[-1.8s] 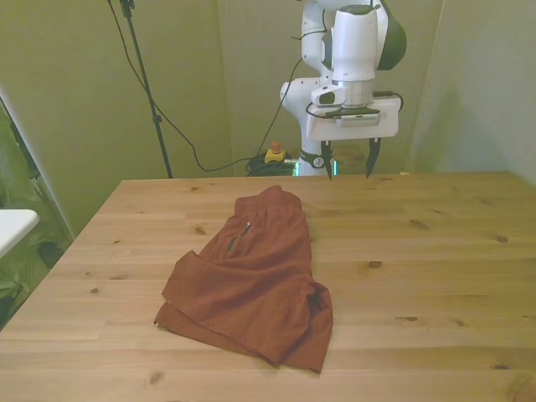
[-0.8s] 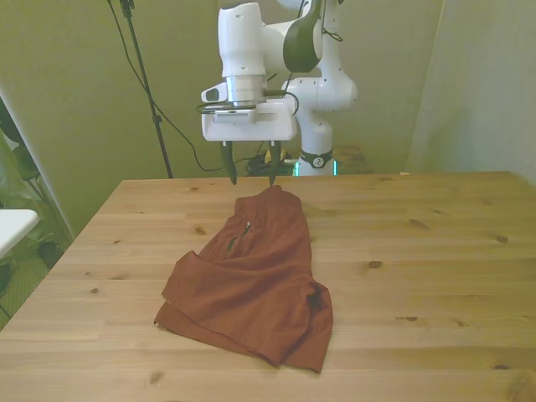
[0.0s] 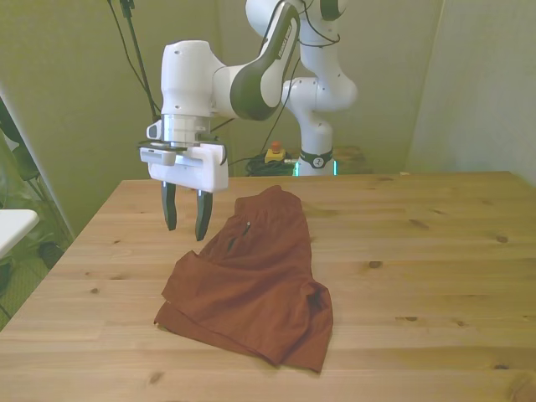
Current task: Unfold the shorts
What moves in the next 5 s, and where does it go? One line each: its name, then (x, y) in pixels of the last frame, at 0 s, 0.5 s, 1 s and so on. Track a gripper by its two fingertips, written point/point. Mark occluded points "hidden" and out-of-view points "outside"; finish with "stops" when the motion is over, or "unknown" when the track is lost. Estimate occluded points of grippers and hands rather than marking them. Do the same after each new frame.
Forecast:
rust-brown shorts: (259, 286) (259, 286) (259, 286) (259, 286) (258, 286) (258, 286) (259, 288) (264, 286) (275, 289) (289, 296) (300, 302)
gripper: (174, 227)/(198, 237) (172, 254)/(193, 266) (180, 261)/(202, 273) (187, 267)/(200, 275) (190, 269)/(194, 271) (198, 253)/(198, 253) (275, 236)/(275, 236) (341, 237)/(341, 237) (396, 292)/(396, 292) (426, 327)/(426, 327) (424, 324)/(432, 330)

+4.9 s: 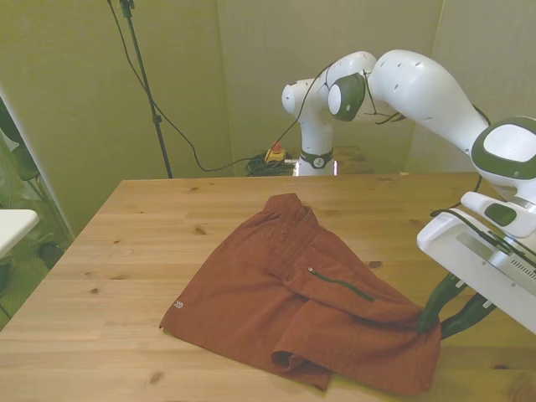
gripper: (426, 327)/(428, 328) (409, 301)/(434, 320) (388, 246)/(439, 280) (342, 220)/(392, 247) (286, 211)/(332, 220) (269, 216)/(309, 220) (253, 235)/(293, 238) (246, 261)/(286, 258) (256, 271)/(296, 265) (264, 271)/(303, 265) (274, 270)/(300, 266)

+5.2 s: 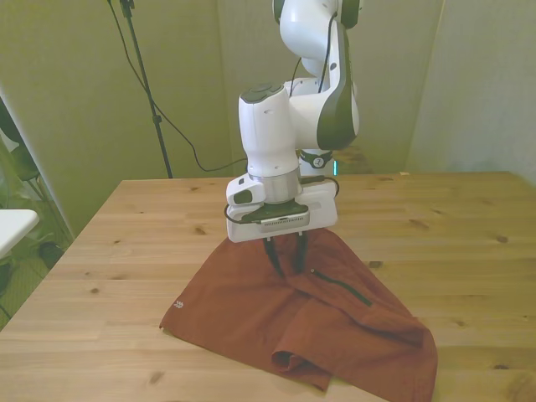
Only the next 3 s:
rust-brown shorts: (302, 303) (301, 301) (321, 293) (341, 285) (347, 283) (349, 284) (351, 284)
gripper: (278, 269)/(299, 266) (288, 247)/(290, 247) (365, 219)/(365, 219) (419, 208)/(419, 208) (422, 221)/(422, 221) (431, 228)/(431, 228) (438, 217)/(441, 216)

